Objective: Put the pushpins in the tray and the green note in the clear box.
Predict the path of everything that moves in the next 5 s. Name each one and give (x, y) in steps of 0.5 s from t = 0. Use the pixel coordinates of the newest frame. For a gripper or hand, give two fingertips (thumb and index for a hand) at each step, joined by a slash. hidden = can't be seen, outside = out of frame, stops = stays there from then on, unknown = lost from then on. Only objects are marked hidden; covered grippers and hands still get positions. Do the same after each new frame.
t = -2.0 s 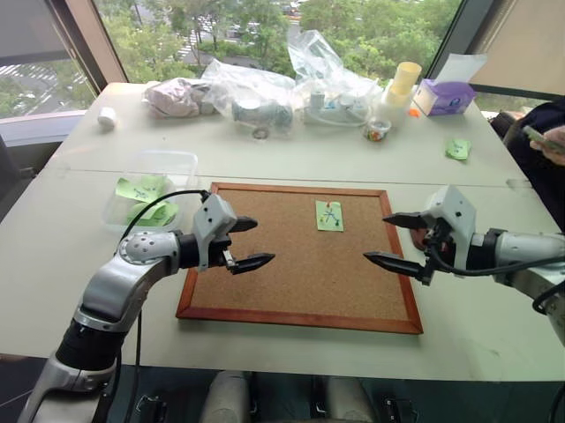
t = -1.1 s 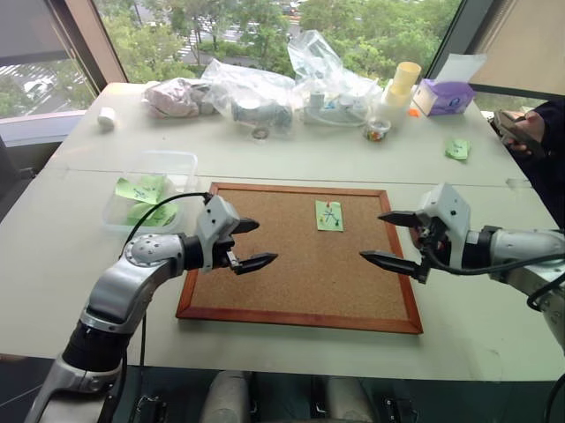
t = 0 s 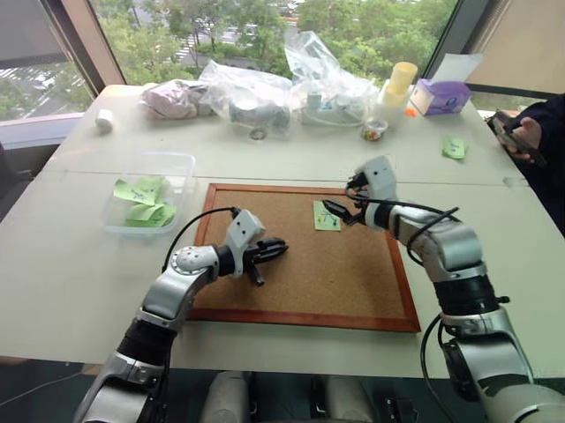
right gripper: (322, 201)/(351, 182) (320, 203)/(330, 195) (339, 190)/(346, 184) (358, 178)/(363, 172) (427, 180)/(432, 177) (427, 224)/(431, 221) (421, 225)/(425, 221) (417, 221)/(431, 216) (413, 218)/(436, 212) (387, 211)/(421, 203) (343, 216)/(366, 208)

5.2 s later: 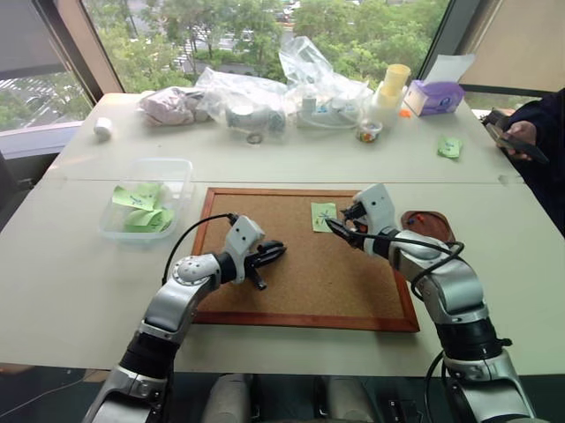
green paper note: (326, 217) (326, 217) (325, 217) (323, 217) (323, 217) (323, 217) (323, 217) (323, 217) (322, 217) (339, 197) (340, 208)
right gripper: (325, 219)/(344, 210) (326, 220)/(336, 214) (332, 212)/(335, 209) (374, 205)/(377, 201) (426, 219)/(429, 216) (419, 213)/(441, 210) (359, 207)/(394, 198) (307, 217)/(334, 205) (305, 221)/(316, 214) (326, 199)/(330, 196) (326, 210)/(329, 207)

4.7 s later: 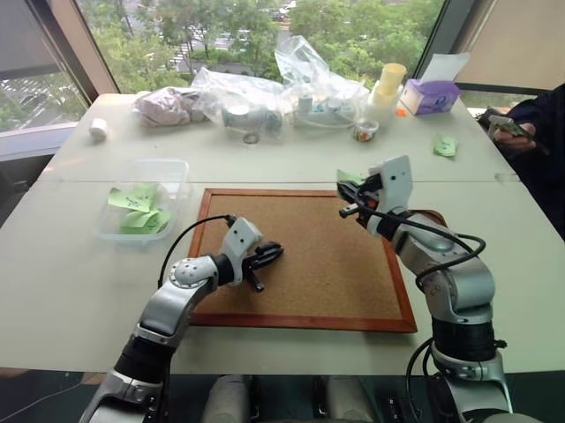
green paper note: (351, 183) (332, 225) (322, 223) (314, 223) (301, 224) (288, 225) (282, 227) (280, 229) (270, 221) (175, 182) (151, 186)
dark smartphone: (516, 132) (518, 143) (519, 142) (520, 142) (520, 142) (520, 142) (521, 142) (521, 141) (522, 141) (524, 143) (529, 146)
left gripper: (283, 250)/(280, 246) (284, 243)/(275, 236) (308, 215)/(300, 211) (314, 208)/(308, 206) (301, 211)/(296, 209) (288, 215)/(284, 213) (280, 217)/(277, 215) (278, 220)/(274, 218) (269, 213)/(265, 211) (172, 175)/(168, 171) (171, 177)/(132, 174)
right gripper: (337, 185)/(341, 182) (318, 227)/(321, 224) (307, 228)/(311, 224) (323, 228)/(326, 223) (373, 226)/(376, 223) (422, 225)/(426, 222) (427, 224)/(439, 220) (410, 209)/(439, 203) (365, 209)/(401, 196) (310, 240)/(328, 210) (310, 249)/(325, 215)
human hand: (516, 127)/(495, 134) (508, 130)/(501, 144) (509, 131)/(500, 141) (510, 132)/(500, 140) (510, 132)/(499, 140) (510, 131)/(499, 140) (511, 131)/(500, 140) (511, 130)/(499, 139) (512, 130)/(501, 139) (513, 132)/(502, 141) (520, 135)/(508, 145)

